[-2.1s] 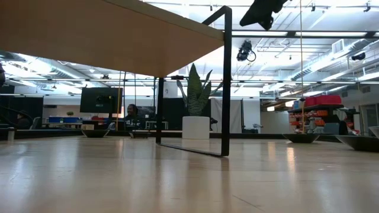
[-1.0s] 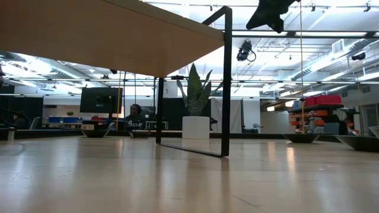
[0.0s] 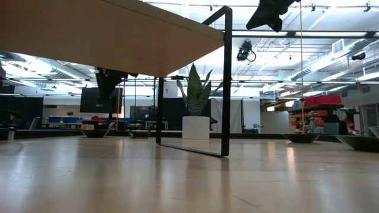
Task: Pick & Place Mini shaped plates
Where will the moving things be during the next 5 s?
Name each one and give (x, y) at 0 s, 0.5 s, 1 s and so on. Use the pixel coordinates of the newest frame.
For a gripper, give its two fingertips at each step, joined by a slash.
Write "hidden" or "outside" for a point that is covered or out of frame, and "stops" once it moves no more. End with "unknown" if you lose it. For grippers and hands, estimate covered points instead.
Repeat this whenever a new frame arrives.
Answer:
robot's left gripper: (104, 103)/(107, 106) (98, 115)/(101, 123) (98, 126)/(102, 134) (96, 131)/(100, 139) (98, 135)/(100, 139) (99, 138)/(99, 138) (95, 135)/(95, 135) (113, 116)/(113, 116) (132, 77)/(132, 77) (133, 27)/(133, 27) outside
robot's right gripper: (247, 28)/(247, 28) (246, 27)/(246, 27) (241, 22)/(241, 22) (238, 18)/(239, 18) (238, 18)/(238, 18) (238, 18)/(238, 18) (238, 18)/(238, 18) (238, 18)/(238, 18) (238, 18)/(238, 18) (238, 18)/(238, 18) (238, 13)/(238, 14)

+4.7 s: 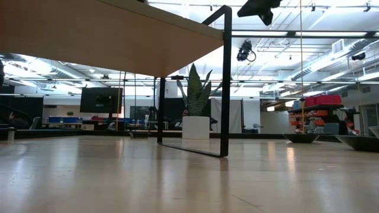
robot's left gripper: (130, 6)/(130, 6) outside outside outside outside outside outside outside outside outside outside
robot's right gripper: (238, 15)/(238, 15) (238, 13)/(238, 13) (238, 13)/(238, 13) (238, 14)/(238, 14) (234, 22)/(234, 23) stops

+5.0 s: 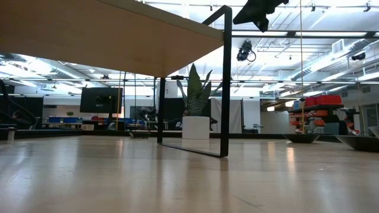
robot's left gripper: outside outside outside (139, 15)/(146, 9) (144, 51)/(150, 49) (143, 71)/(150, 70) (139, 79)/(146, 75) (141, 81)/(148, 78) (140, 102)/(147, 104) (142, 126)/(148, 130) (141, 135)/(146, 140)
robot's right gripper: (234, 22)/(234, 22) (234, 22)/(234, 22) (237, 26)/(237, 26) (237, 26)/(237, 26) (238, 26)/(238, 27) (239, 27)/(239, 28) (241, 30)/(241, 30) (239, 27)/(239, 28) stops

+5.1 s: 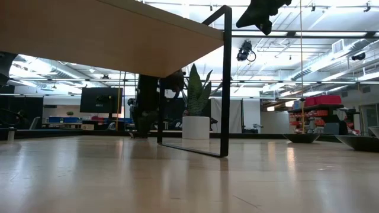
robot's left gripper: (140, 136)/(145, 142) (142, 139)/(144, 141) (143, 139)/(143, 139) (144, 128)/(144, 128) (151, 90)/(151, 90) (158, 39)/(158, 39) (150, 1)/(150, 1) outside outside outside outside
robot's right gripper: (237, 26)/(237, 26) (237, 26)/(237, 26) (237, 26)/(237, 26) (237, 26)/(237, 26) (237, 26)/(237, 26) (239, 26)/(239, 27) (253, 21)/(253, 21) stops

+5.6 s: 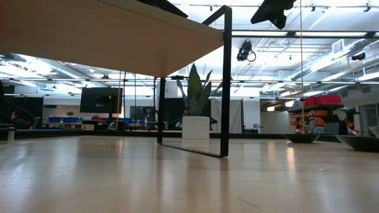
robot's left gripper: (145, 17)/(145, 18) (148, 14)/(140, 16) (137, 5)/(122, 6) (138, 18)/(130, 18) (139, 19)/(128, 20) (144, 21)/(132, 22) (144, 25)/(137, 26) (153, 26)/(149, 27) (161, 15)/(157, 10) (149, 34)/(141, 29) (116, 28)/(114, 26)
robot's right gripper: (252, 22)/(252, 22) (249, 19)/(249, 20) (249, 20)/(249, 20) (250, 20)/(250, 20) (249, 19)/(249, 19) (248, 19)/(248, 19) (248, 18)/(248, 19) (249, 19)/(249, 19) (253, 23)/(253, 23) (264, 33)/(264, 33) (281, 51)/(281, 52)

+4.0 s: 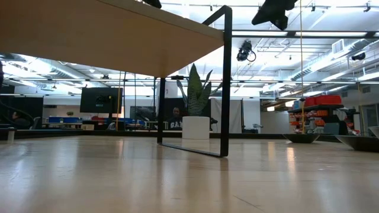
dark mini plate: (301, 138) (301, 138) (301, 138) (301, 138) (301, 138) (301, 138) (301, 138) (301, 138) (302, 138) (303, 138) (266, 117)
robot's left gripper: (161, 15)/(157, 10) (149, 34)/(141, 29) (116, 28)/(114, 26) (107, 23)/(107, 23) (95, 32)/(95, 31) stops
robot's right gripper: (253, 23)/(253, 23) (264, 33)/(264, 33) (281, 51)/(281, 52) (310, 99)/(311, 100) (315, 117)/(316, 117) (293, 114)/(296, 114) (295, 134)/(295, 128) (297, 142)/(297, 137) (298, 141)/(298, 140) (298, 140)/(298, 140) (279, 125)/(279, 125)

